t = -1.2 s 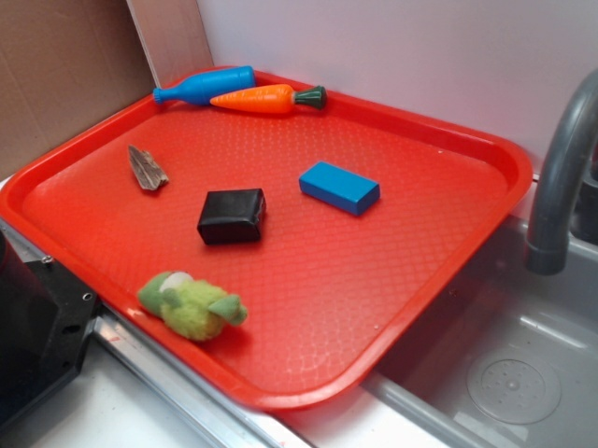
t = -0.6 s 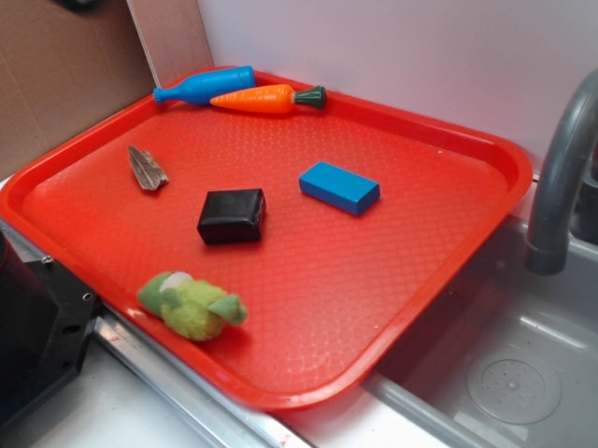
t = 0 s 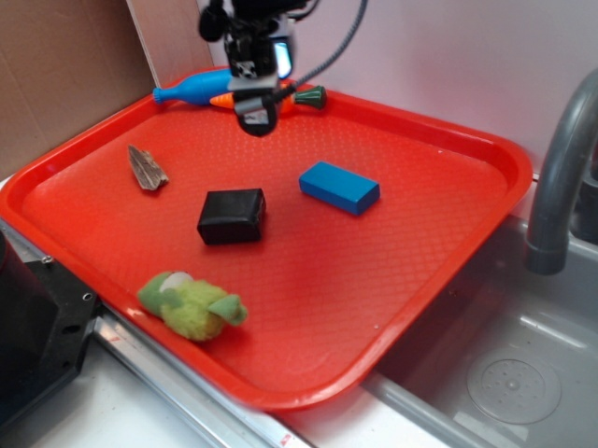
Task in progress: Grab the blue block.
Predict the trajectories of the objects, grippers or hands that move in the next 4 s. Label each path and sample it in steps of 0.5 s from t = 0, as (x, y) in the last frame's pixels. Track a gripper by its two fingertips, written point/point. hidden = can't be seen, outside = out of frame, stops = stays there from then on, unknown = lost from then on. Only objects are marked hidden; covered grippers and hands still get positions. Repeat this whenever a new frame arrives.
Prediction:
blue block: (339, 188) (339, 188) (339, 188) (339, 188) (340, 189) (332, 189) (323, 189) (181, 73) (95, 4)
black robot gripper: (259, 131)/(284, 77) (281, 184)/(311, 127) (293, 217)/(326, 159) (292, 220)/(323, 162) (305, 223)/(340, 167) (300, 223)/(333, 174) (295, 222)/(325, 180) outside outside

